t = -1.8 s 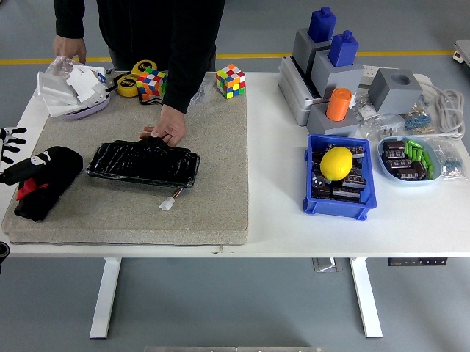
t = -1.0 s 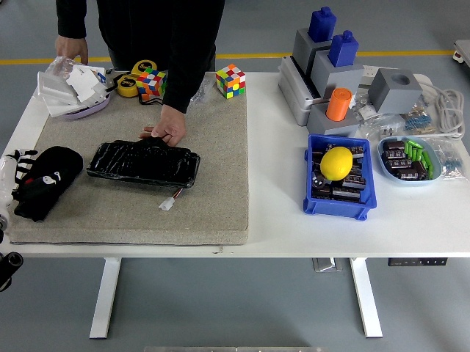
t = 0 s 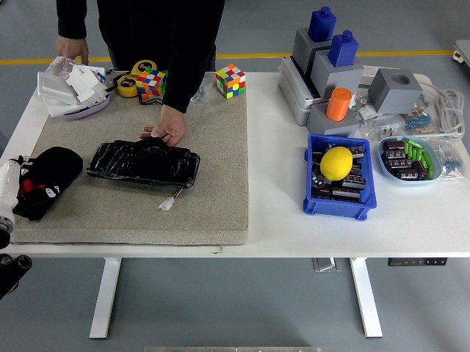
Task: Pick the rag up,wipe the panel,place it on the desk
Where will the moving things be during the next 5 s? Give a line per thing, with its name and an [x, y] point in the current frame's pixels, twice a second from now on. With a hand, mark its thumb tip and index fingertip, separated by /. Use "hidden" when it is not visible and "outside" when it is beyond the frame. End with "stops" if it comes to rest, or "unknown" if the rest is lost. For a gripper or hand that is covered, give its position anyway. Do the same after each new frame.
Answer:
black rag with red tag: [47, 183] [47, 183] [45, 183] [41, 183] [43, 166] [58, 146] [73, 153] [89, 157] [112, 161] [144, 171] [165, 176]
five-fingered robot hand: [62, 188]/[40, 163] [62, 186]/[40, 162] [59, 181]/[39, 158] [54, 179]/[35, 157] [57, 163]/[38, 139] [72, 144]/[52, 117] [87, 150]/[69, 124] [104, 154]/[88, 129] [127, 159]/[114, 132] [158, 172]/[148, 142] [179, 177]/[171, 147]

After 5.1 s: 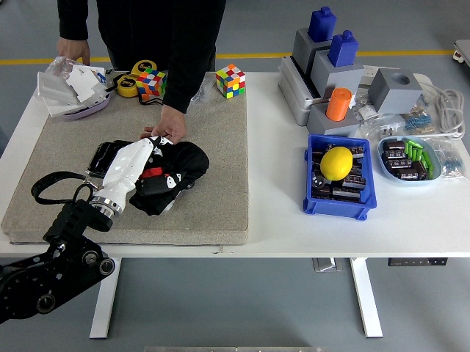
black rag with red tag: [168, 177] [156, 171] [140, 169] [122, 164] [93, 161] [76, 158] [72, 158] [86, 160] [113, 161] [130, 164] [150, 170]
five-fingered robot hand: [183, 178]/[175, 147] [171, 172]/[162, 142] [155, 168]/[144, 139] [136, 164]/[123, 135] [107, 159]/[92, 132] [90, 155]/[73, 129] [86, 155]/[69, 129] [101, 158]/[85, 131] [129, 160]/[116, 132] [146, 164]/[135, 135] [165, 172]/[156, 141]

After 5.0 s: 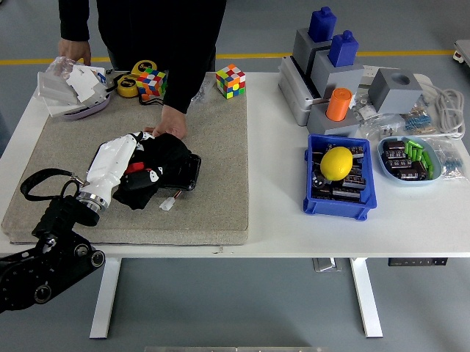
black rag with red tag: [150, 170] [167, 173] [150, 169] [130, 165] [107, 162] [88, 158] [82, 157] [106, 160] [131, 165] [153, 169] [163, 170]
five-fingered robot hand: [165, 172]/[156, 141] [183, 175]/[176, 144] [165, 170]/[157, 140] [145, 165]/[134, 136] [122, 161]/[109, 132] [103, 156]/[88, 129] [97, 155]/[82, 128] [122, 160]/[109, 132] [147, 167]/[136, 137] [169, 170]/[161, 140] [178, 172]/[171, 141]

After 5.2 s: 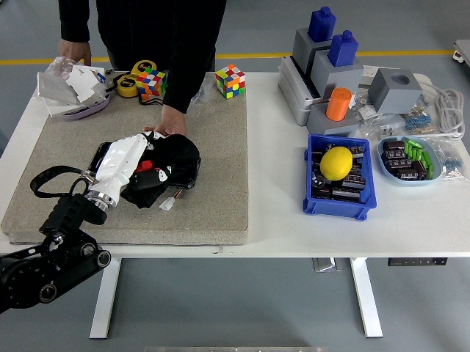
black rag with red tag: [159, 170] [137, 166] [117, 161] [98, 161] [75, 156] [44, 147] [41, 158] [37, 168] [40, 178] [42, 178] [44, 179]
five-fingered robot hand: [174, 172]/[167, 141] [151, 168]/[142, 138] [133, 161]/[121, 132] [113, 160]/[100, 131] [91, 155]/[75, 127] [59, 145]/[41, 118] [56, 155]/[38, 128] [52, 165]/[35, 140] [54, 176]/[36, 152] [56, 178]/[35, 154] [63, 173]/[36, 149]

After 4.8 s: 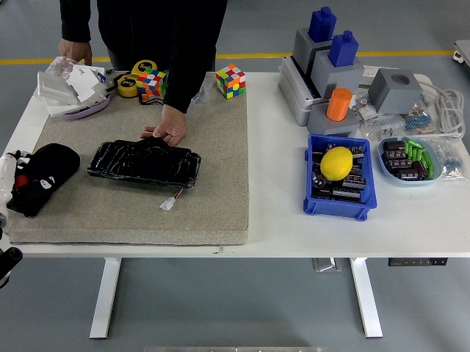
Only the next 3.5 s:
five-fingered robot hand: [61, 180]/[36, 155] [66, 162]/[37, 142] [63, 138]/[34, 121] [50, 117]/[20, 104] [41, 98]/[11, 83] [40, 98]/[10, 85] [40, 100]/[11, 87] [42, 102]/[14, 89]

